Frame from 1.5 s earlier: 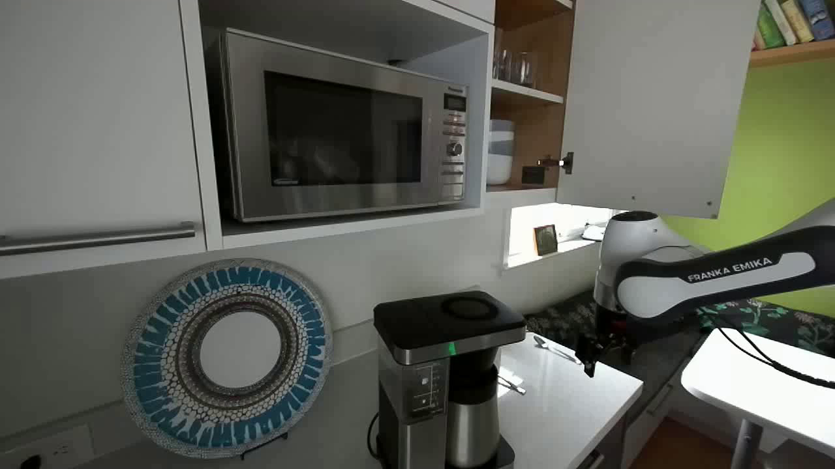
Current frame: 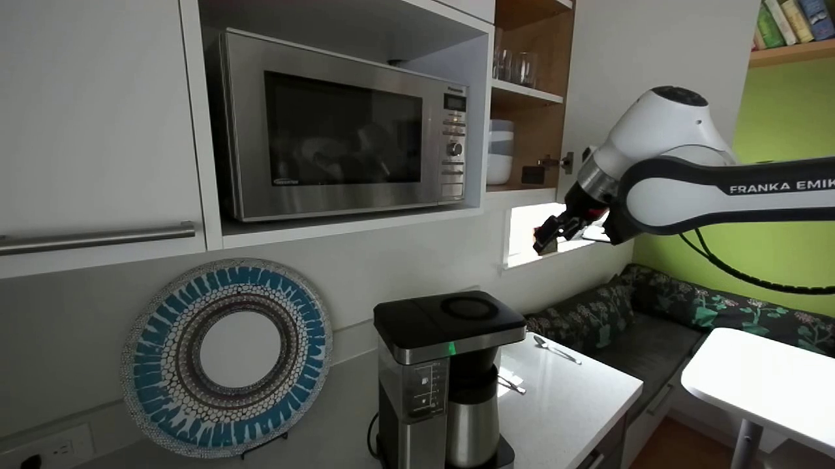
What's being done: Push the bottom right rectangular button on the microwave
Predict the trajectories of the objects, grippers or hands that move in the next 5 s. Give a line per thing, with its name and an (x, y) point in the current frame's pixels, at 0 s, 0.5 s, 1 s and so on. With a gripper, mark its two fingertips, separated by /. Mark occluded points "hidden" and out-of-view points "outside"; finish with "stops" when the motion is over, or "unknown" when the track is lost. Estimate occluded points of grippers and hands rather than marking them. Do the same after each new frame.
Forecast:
gripper: (565, 238)/(538, 250) (524, 195)/(498, 208) (523, 194)/(497, 206) (493, 194)/(476, 194) (480, 194)/(479, 194) (476, 194)/(475, 194) (465, 193)/(465, 194) (466, 196)/(466, 196) (462, 196)/(462, 196) (455, 192)/(455, 192) (454, 191)/(454, 191)

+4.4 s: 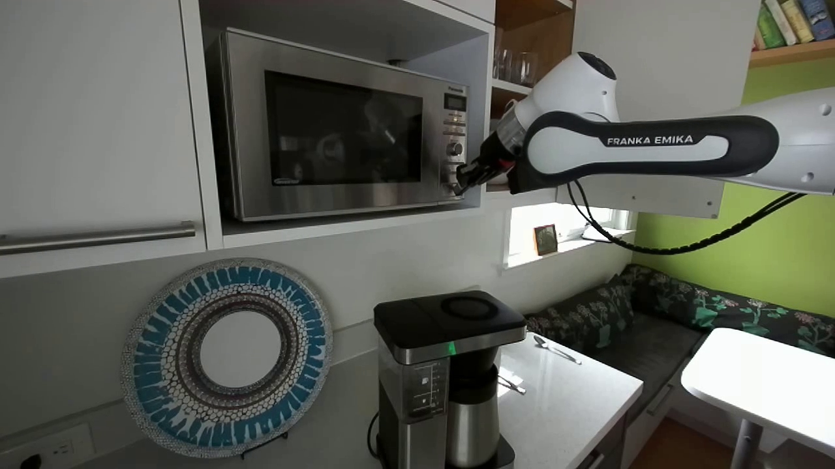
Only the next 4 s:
gripper: (457, 192)/(457, 193) (454, 191)/(454, 191) (451, 191)/(451, 191) (449, 192)/(449, 192) (449, 191)/(448, 192) (451, 193)/(450, 193) (496, 206)/(496, 206) (542, 203)/(531, 204) (585, 194)/(568, 194)

